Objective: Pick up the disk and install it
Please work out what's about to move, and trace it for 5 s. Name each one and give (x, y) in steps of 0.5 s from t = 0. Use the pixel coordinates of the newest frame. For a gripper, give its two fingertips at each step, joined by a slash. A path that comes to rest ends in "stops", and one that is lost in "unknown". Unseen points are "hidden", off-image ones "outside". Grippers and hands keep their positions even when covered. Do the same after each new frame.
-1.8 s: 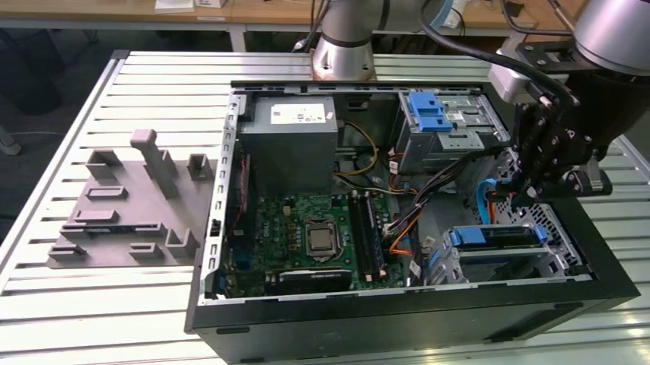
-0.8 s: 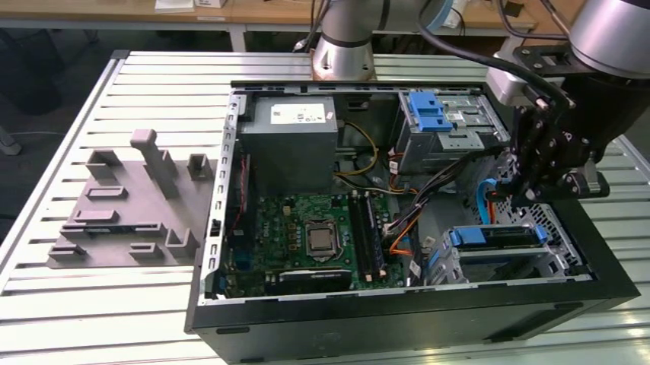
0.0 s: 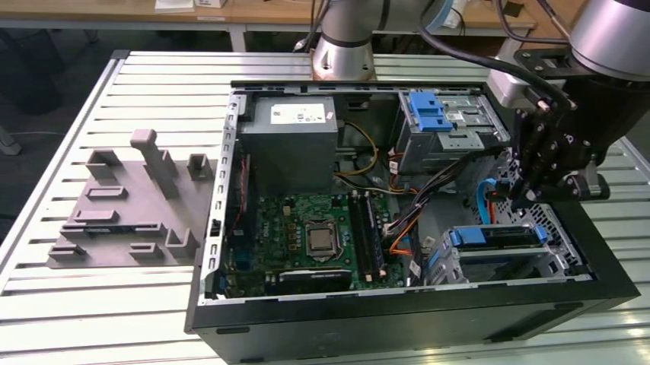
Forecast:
gripper: (519, 199)/(521, 203) (519, 200)/(522, 205) (519, 208)/(521, 213) (518, 210)/(520, 215) (515, 212)/(517, 217) (516, 216)/(518, 221) (516, 218)/(518, 223) stops

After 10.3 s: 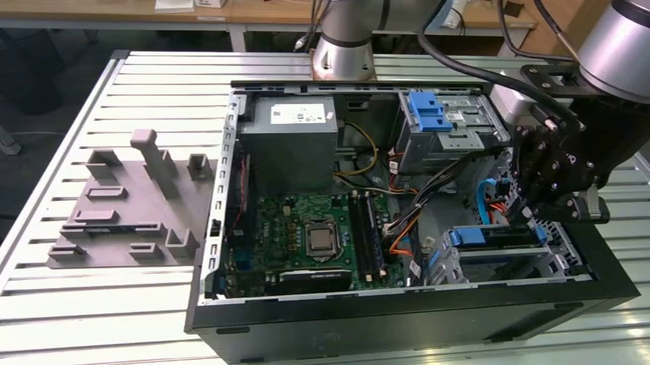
gripper: (515, 219)/(515, 219) (513, 219)/(513, 219) (515, 215)/(515, 215) (510, 214)/(510, 215) (513, 209)/(513, 209) (509, 207)/(509, 207) (507, 204)/(507, 204) (508, 195)/(508, 195) (505, 188)/(505, 188) (505, 181)/(505, 181) (503, 177)/(503, 178)

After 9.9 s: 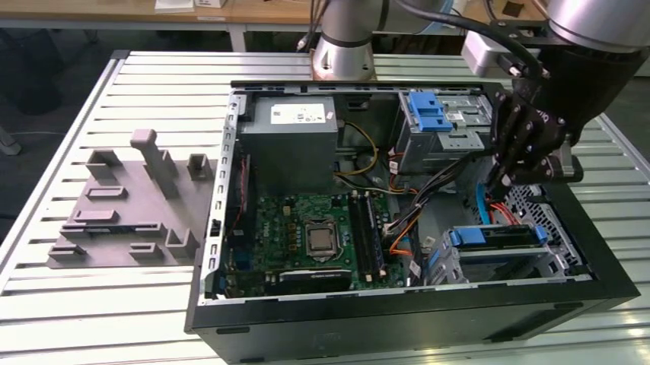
gripper: (495, 187)/(497, 191) (494, 186)/(498, 194) (494, 187)/(498, 196) (494, 190)/(496, 194) (493, 190)/(495, 194) (495, 197)/(497, 201) (495, 198)/(497, 202) (495, 201)/(497, 205) (494, 205)/(496, 209) stops

